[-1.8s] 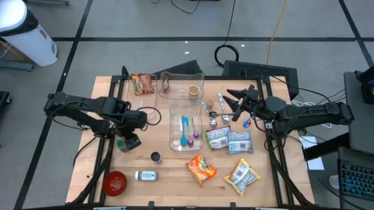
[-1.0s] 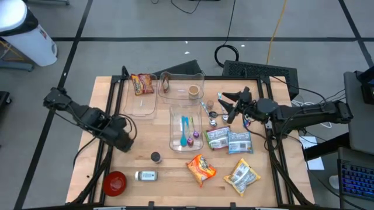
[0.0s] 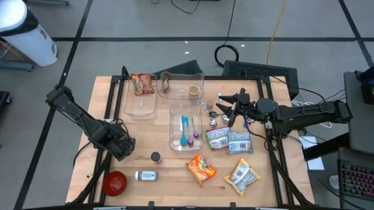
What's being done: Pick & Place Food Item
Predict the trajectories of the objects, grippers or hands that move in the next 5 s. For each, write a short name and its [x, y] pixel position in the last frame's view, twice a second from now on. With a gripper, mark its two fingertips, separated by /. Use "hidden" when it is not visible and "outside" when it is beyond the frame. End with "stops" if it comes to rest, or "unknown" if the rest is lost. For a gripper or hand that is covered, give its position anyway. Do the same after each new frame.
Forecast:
green-lidded spice jar: hidden hidden [123, 146] [123, 146] [125, 148] [134, 145] [141, 129] [152, 108] [163, 87] [169, 80] [170, 86]
robot's left gripper: [112, 146]/[125, 146] [113, 145]/[126, 145] [115, 145]/[127, 144] [116, 145]/[125, 145] [120, 147]/[128, 149] [130, 145]/[137, 147] [140, 129]/[147, 131] [152, 98]/[158, 101] [158, 80]/[164, 85] [163, 78]/[170, 80] [165, 82]/[172, 84]

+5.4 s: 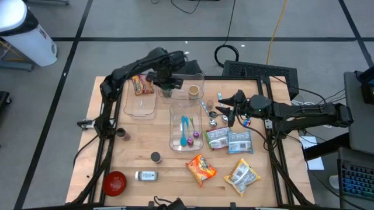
robot's left gripper: [161, 89]/[168, 91] [160, 91]/[168, 92] [162, 93]/[169, 94] [162, 92]/[170, 93] [162, 92]/[170, 93] [160, 94]/[169, 95] [159, 88]/[168, 89] [161, 85]/[168, 89] [168, 103]/[174, 109] [185, 95]/[187, 105] [199, 125]/[195, 137]

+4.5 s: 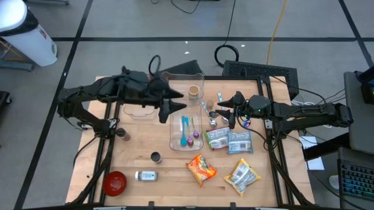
robot's left gripper: [185, 95]/[187, 105] [199, 125]/[195, 137] [193, 129]/[186, 140] [184, 130]/[180, 139] [176, 130]/[172, 138] [170, 129]/[168, 137] [172, 126]/[170, 134] [173, 122]/[171, 130] [173, 120]/[172, 128] stops
robot's right gripper: [215, 110]/[217, 104] [215, 110]/[217, 104] [215, 110]/[217, 104] [215, 110]/[217, 104] [215, 110]/[217, 104] [215, 110]/[217, 104] [215, 108]/[217, 104] [216, 110]/[215, 105] [212, 127]/[212, 119] [215, 123]/[216, 116] [219, 113]/[220, 107]

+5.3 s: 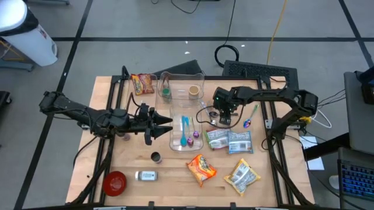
black spoon: [223, 114] [223, 114] [222, 115] [222, 116] [221, 110] [211, 104] [203, 111] [195, 118] [186, 125] stops
robot's left gripper: [174, 120]/[173, 128] [174, 117]/[174, 125] [174, 117]/[174, 125] [174, 118]/[174, 125] [174, 118]/[174, 125] [175, 120]/[175, 121] [185, 116]/[182, 112] [192, 112]/[190, 107] [203, 113]/[201, 109] [203, 114]/[202, 112] [203, 113]/[202, 112]
robot's right gripper: [222, 116]/[223, 110] [219, 118]/[221, 113] [220, 118]/[221, 115] [219, 116]/[219, 116] [219, 111]/[219, 111] [212, 104]/[212, 104] [190, 114]/[190, 114] [187, 126]/[187, 126] stops

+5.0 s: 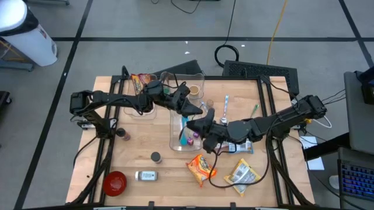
black spoon: [187, 125] [187, 117] [180, 109] [177, 117] [179, 124] [185, 128] [188, 131] [188, 132] [188, 133] [186, 135] [187, 138]
robot's left gripper: [203, 113]/[202, 112] [201, 104]/[201, 103] [189, 99]/[190, 98] [180, 104]/[181, 104] [184, 110]/[186, 109] [189, 117]/[190, 116] [188, 122]/[189, 121] [187, 123]/[189, 123] [186, 124]/[188, 124] stops
robot's right gripper: [187, 126]/[187, 123] [193, 119]/[195, 112] [210, 103]/[214, 96] [218, 106]/[223, 99] [225, 110]/[229, 104] [228, 114]/[231, 108] [228, 117]/[231, 111] stops

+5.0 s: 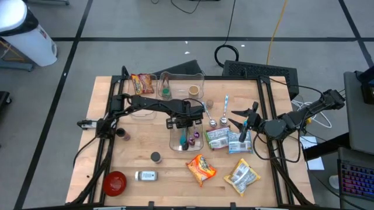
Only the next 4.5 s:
iridescent spoon: [250, 118] [250, 118] [250, 118] [250, 118] [250, 118] [250, 118] [250, 118] [250, 118] [247, 115] [234, 105]
robot's left gripper: [185, 126]/[188, 125] [188, 122]/[190, 122] [205, 115]/[207, 115] [221, 97]/[222, 99] [205, 84]/[204, 86] [201, 94]/[200, 96] [201, 105]/[199, 107] [201, 111]/[199, 113] stops
robot's right gripper: [229, 119]/[231, 112] [229, 119]/[231, 112] [229, 118]/[231, 112] [232, 104]/[236, 98] [234, 105]/[239, 101] [247, 111]/[253, 110] [250, 115]/[256, 117] [249, 117]/[254, 119] [249, 117]/[251, 118] [233, 106]/[233, 106]

